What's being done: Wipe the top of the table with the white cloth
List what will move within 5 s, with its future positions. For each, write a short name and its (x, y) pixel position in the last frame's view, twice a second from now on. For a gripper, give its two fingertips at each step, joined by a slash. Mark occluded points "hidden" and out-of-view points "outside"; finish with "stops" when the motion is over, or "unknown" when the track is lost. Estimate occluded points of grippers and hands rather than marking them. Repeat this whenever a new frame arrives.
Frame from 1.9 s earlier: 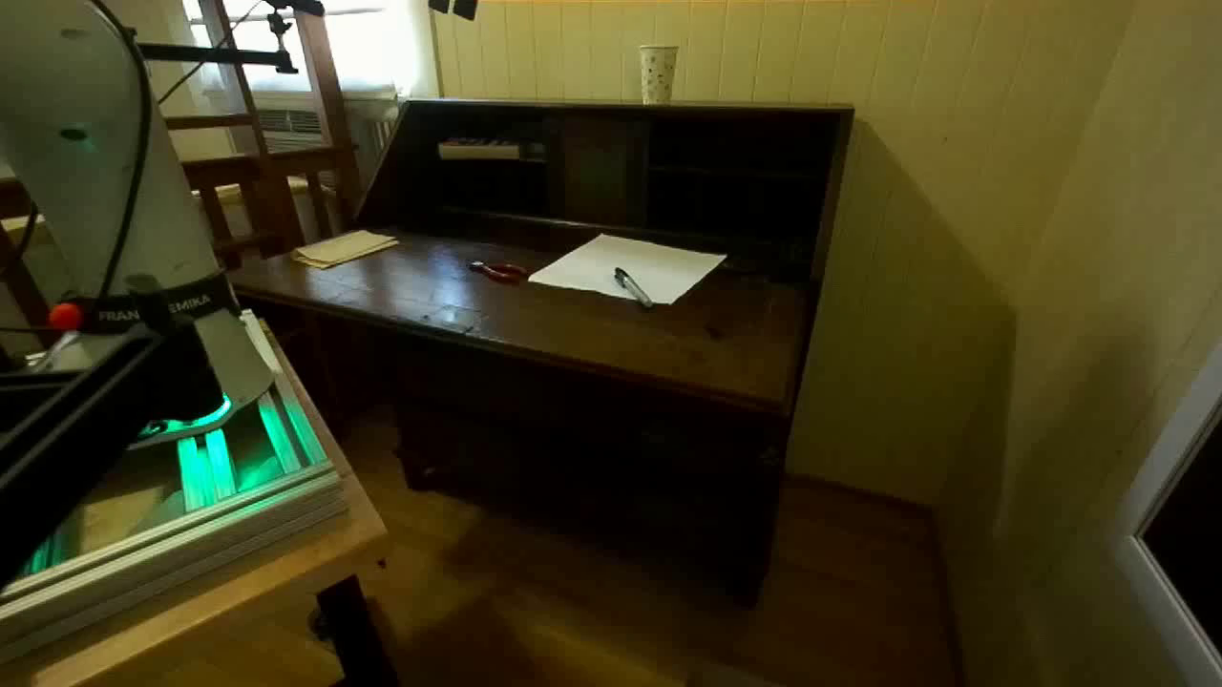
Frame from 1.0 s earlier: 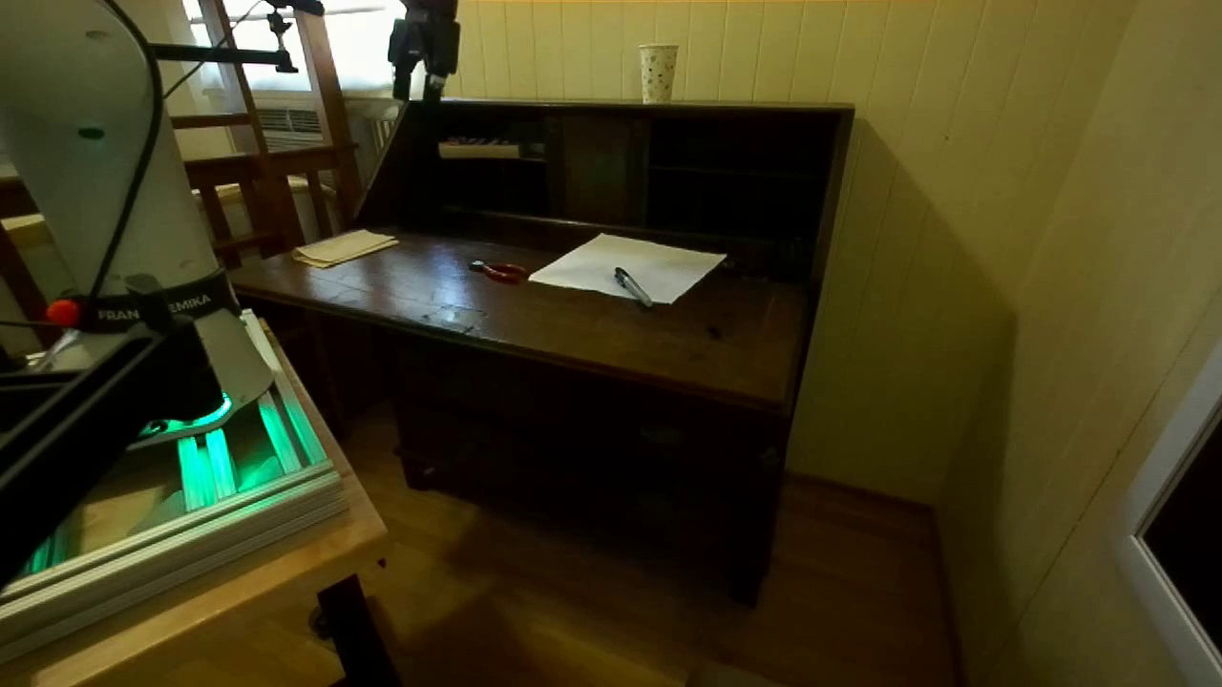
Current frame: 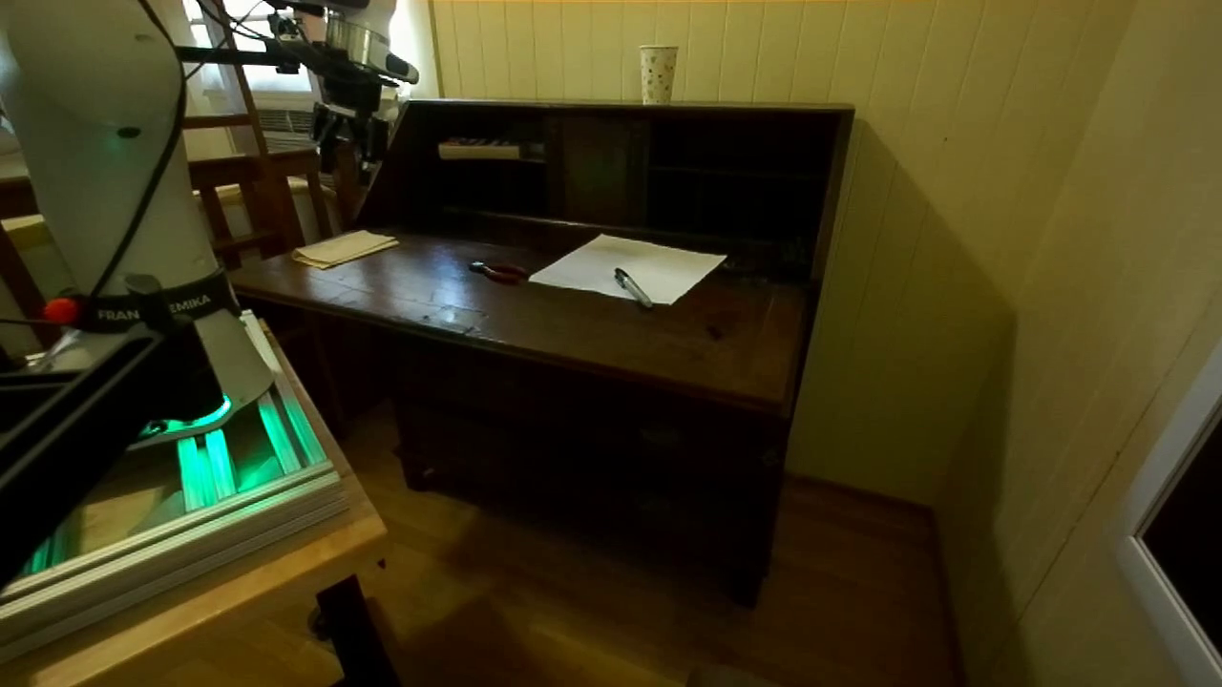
white cloth: (344, 248) (344, 248) (344, 248) (344, 248) (344, 247) (349, 242) (374, 222) (420, 171) (433, 106) (438, 65) (459, 61)
gripper: (364, 185)/(330, 174) (380, 215)/(344, 205) (381, 227)/(346, 217) (374, 235)/(341, 223) (376, 253)/(345, 241) (370, 250)/(354, 244) (387, 225)/(387, 225) (433, 171)/(433, 171) (442, 97)/(442, 97) (442, 55)/(441, 55) (449, 62)/(449, 62)

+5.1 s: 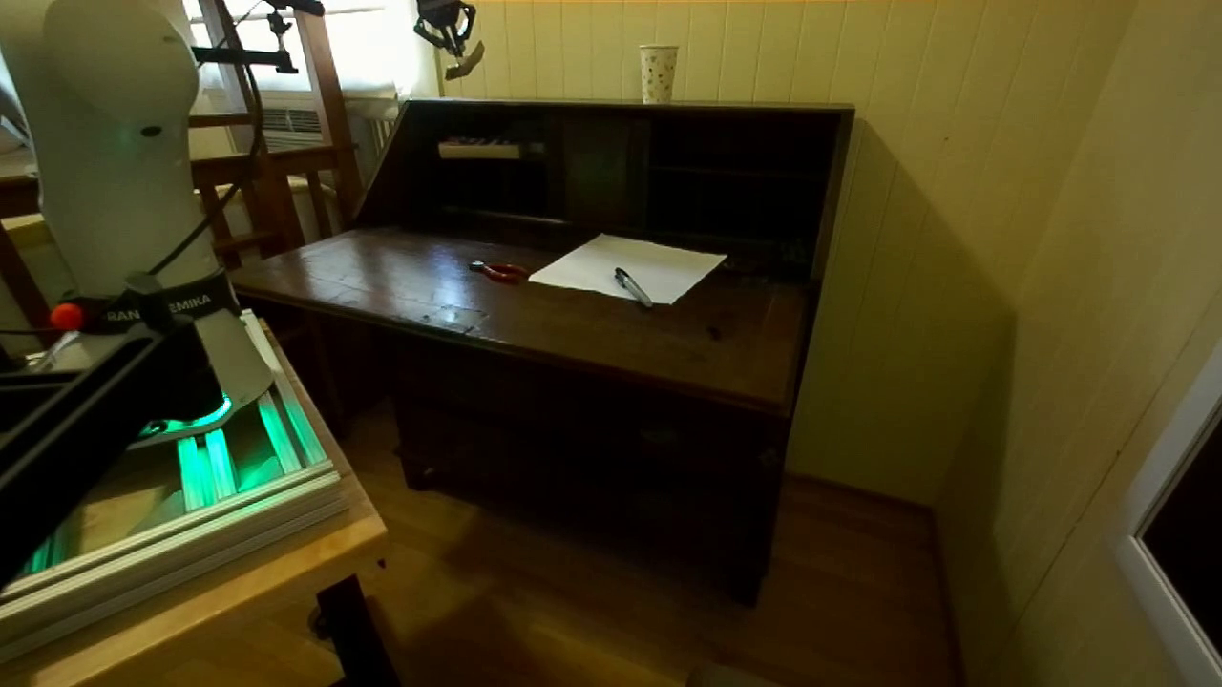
white cloth: (466, 63) (502, 84) (526, 88) (555, 89) (522, 88) (478, 86) (523, 88) (572, 90) (506, 88) (480, 86) (550, 90)
gripper: (464, 64)/(463, 65) (503, 82)/(503, 82) (528, 96)/(527, 96) (562, 96)/(562, 96) (529, 96)/(529, 97) (479, 97)/(478, 97) (530, 97)/(529, 97) (580, 97)/(580, 97) (513, 97)/(512, 97) (482, 97)/(482, 97) (557, 97)/(557, 97)

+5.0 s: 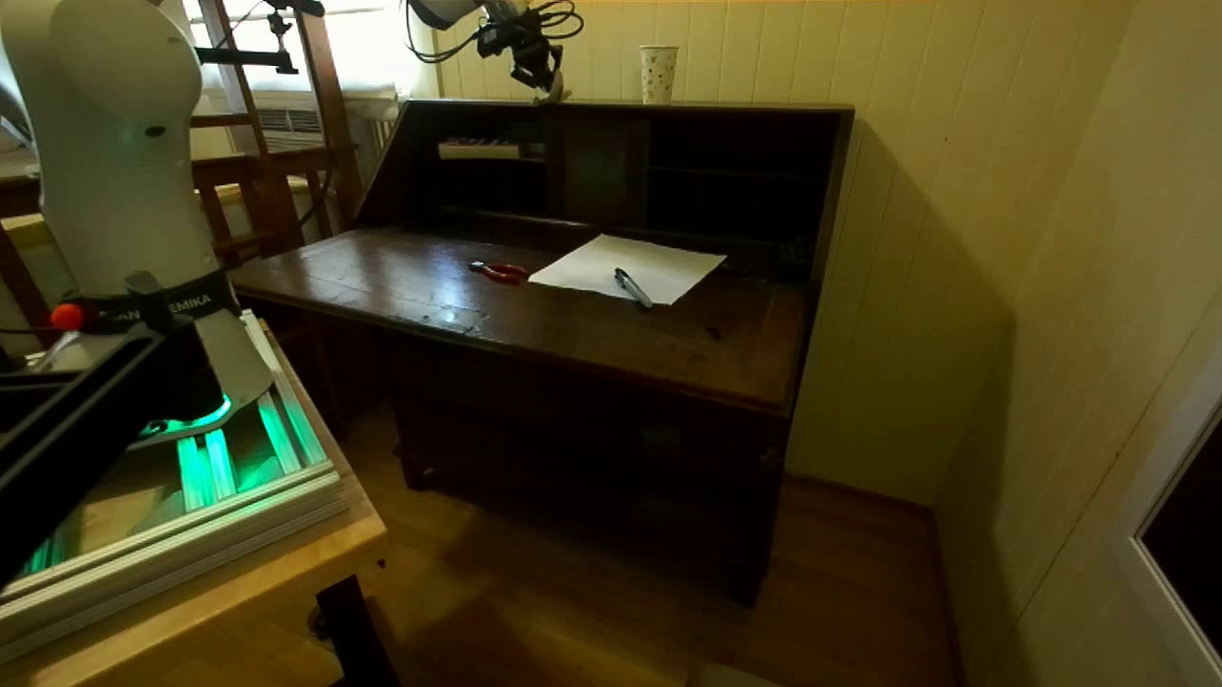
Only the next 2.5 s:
white cloth: (550, 90) (557, 71) (536, 75) (502, 90) stops
gripper: (557, 97)/(557, 97) (573, 84)/(572, 84) (536, 48)/(535, 48) (506, 88)/(504, 89) (505, 55)/(485, 61) outside

